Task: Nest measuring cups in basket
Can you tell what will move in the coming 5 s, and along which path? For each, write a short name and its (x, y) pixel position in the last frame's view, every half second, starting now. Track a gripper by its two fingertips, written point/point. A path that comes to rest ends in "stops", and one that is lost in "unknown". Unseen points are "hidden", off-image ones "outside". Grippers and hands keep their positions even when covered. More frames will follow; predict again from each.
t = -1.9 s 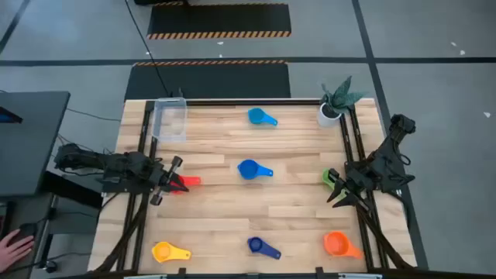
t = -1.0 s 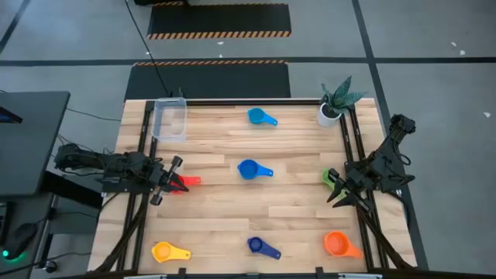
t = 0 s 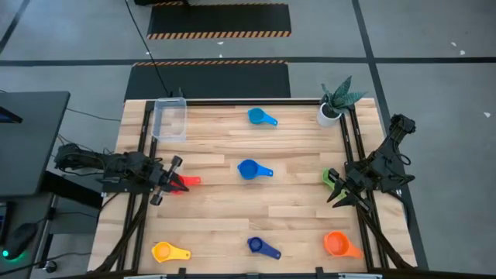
robot's left gripper: (189, 190)/(189, 191) (194, 180)/(193, 181) (194, 177)/(194, 178) (195, 172)/(195, 173) (194, 169)/(194, 170) (182, 158)/(182, 159) (188, 160)/(188, 161) (193, 164)/(192, 165) stops
robot's right gripper: (333, 206)/(328, 201) (333, 206)/(328, 201) (333, 206)/(328, 201) (332, 199)/(327, 194) (327, 178)/(326, 177) (324, 159)/(324, 159) (340, 185)/(340, 185) (348, 207)/(348, 204) (339, 218)/(340, 209) (337, 234)/(337, 225) (338, 237)/(336, 227)

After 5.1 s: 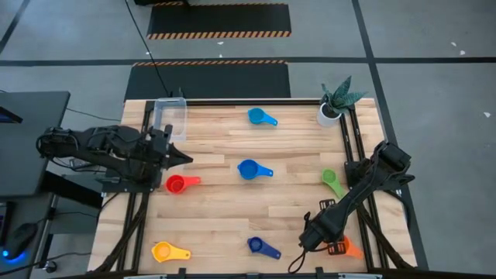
orange measuring cup: (343, 245) (334, 231) (325, 217) (300, 205) (297, 203) (295, 200) stops
robot's left gripper: (194, 160)/(194, 161) (195, 160)/(194, 161) (195, 160)/(194, 161) (194, 160)/(194, 161) (194, 161)/(194, 162) (194, 161)/(193, 162) (194, 161)/(194, 162) (194, 160)/(194, 161) (198, 154)/(198, 154) (227, 151)/(228, 154) (240, 162)/(241, 168)
robot's right gripper: (337, 236)/(335, 227) (331, 231)/(330, 228) (320, 210)/(320, 210) (286, 193)/(286, 192) (289, 195)/(288, 193) (286, 192)/(284, 186) (271, 178)/(270, 172) (263, 158)/(262, 150) (276, 148)/(275, 140) (331, 143)/(326, 134) (346, 140)/(341, 130)

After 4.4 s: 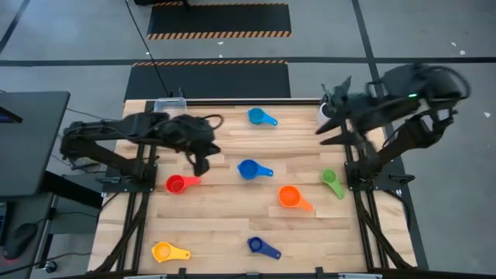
blue measuring cup: (254, 170) (254, 170) (254, 170) (254, 170) (254, 170) (259, 164) (269, 157) (283, 160) (293, 180) (298, 195) (296, 199)
robot's left gripper: (222, 150)/(222, 152) (239, 160)/(240, 166) (248, 172)/(249, 177) (254, 177)/(256, 182) (252, 173)/(253, 179) (251, 176)/(251, 178) (266, 164)/(266, 165) (275, 170)/(275, 171) (288, 198)/(287, 199) (289, 201)/(288, 202) (287, 205)/(287, 206)
robot's right gripper: (322, 144)/(318, 135) (345, 140)/(340, 130) (346, 139)/(341, 130) (346, 141)/(341, 131) (346, 141)/(341, 132) (346, 141)/(341, 132) (346, 140)/(341, 131) (342, 134)/(338, 125) (341, 133)/(336, 124) (337, 135)/(333, 126) (334, 136)/(330, 126)

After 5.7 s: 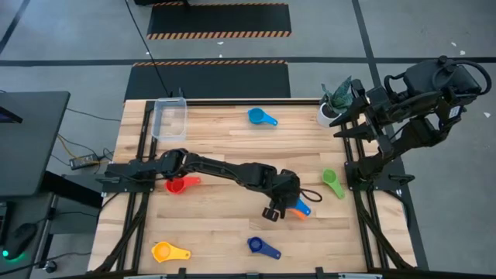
robot's left gripper: (292, 197)/(288, 205) (279, 173)/(278, 182) (256, 159)/(255, 169) (246, 167)/(246, 177) (252, 197)/(253, 205) (263, 200)/(266, 207) (266, 199)/(269, 206) (269, 199)/(272, 205) (273, 202)/(276, 209) (267, 203)/(269, 210) (241, 192)/(244, 200)
robot's right gripper: (334, 136)/(330, 127) (328, 138)/(327, 129) (322, 140)/(323, 133) (321, 161)/(323, 155) (320, 177)/(324, 172) (315, 186)/(319, 182) (308, 192)/(311, 189) (302, 201)/(305, 196) (292, 210)/(294, 206) (296, 209)/(297, 204) (298, 201)/(297, 197)

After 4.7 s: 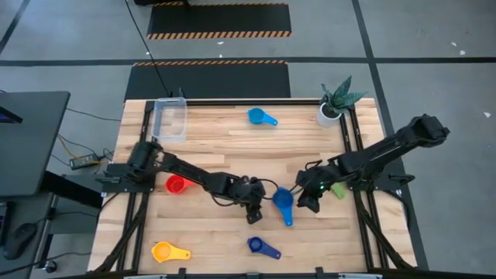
red measuring cup: (181, 184) (181, 184) (181, 184) hidden (181, 184) (182, 184) (183, 184) (184, 184) (218, 179) (257, 183) (283, 195)
robot's left gripper: (259, 200)/(261, 207) (222, 187)/(227, 193) (186, 179)/(194, 184) (198, 191)/(203, 197) (196, 190)/(202, 196) (179, 193)/(186, 196) (174, 190)/(181, 194) (182, 193)/(183, 193) (217, 191)/(217, 192) (255, 194)/(254, 195) (269, 201)/(269, 202)
robot's right gripper: (298, 207)/(298, 202) (298, 195)/(296, 190) (300, 190)/(297, 185) (301, 189)/(298, 184) (301, 189)/(298, 184) (301, 188)/(298, 183) (303, 186)/(299, 181) (308, 185)/(303, 180) (332, 181)/(325, 175) (344, 179)/(336, 173) (343, 179)/(335, 173)

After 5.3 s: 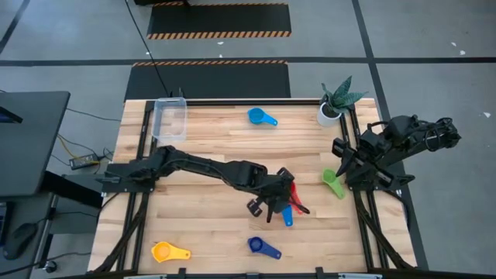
robot's left gripper: (282, 196)/(282, 197) (283, 199)/(283, 200) (281, 200)/(279, 202) (283, 199)/(280, 203) (279, 191)/(276, 196) (264, 195)/(264, 200) (259, 203)/(259, 207) (255, 203)/(255, 203) (256, 209)/(256, 209) (273, 210)/(273, 210) (276, 210)/(276, 210)
robot's right gripper: (346, 181)/(337, 175) (354, 179)/(345, 174) (357, 178)/(348, 172) (357, 178)/(348, 172) (351, 180)/(343, 174) (327, 185)/(323, 180) (321, 181)/(321, 177) (320, 181)/(320, 180) (315, 188)/(315, 188) (306, 197)/(306, 196) (298, 208)/(298, 208)

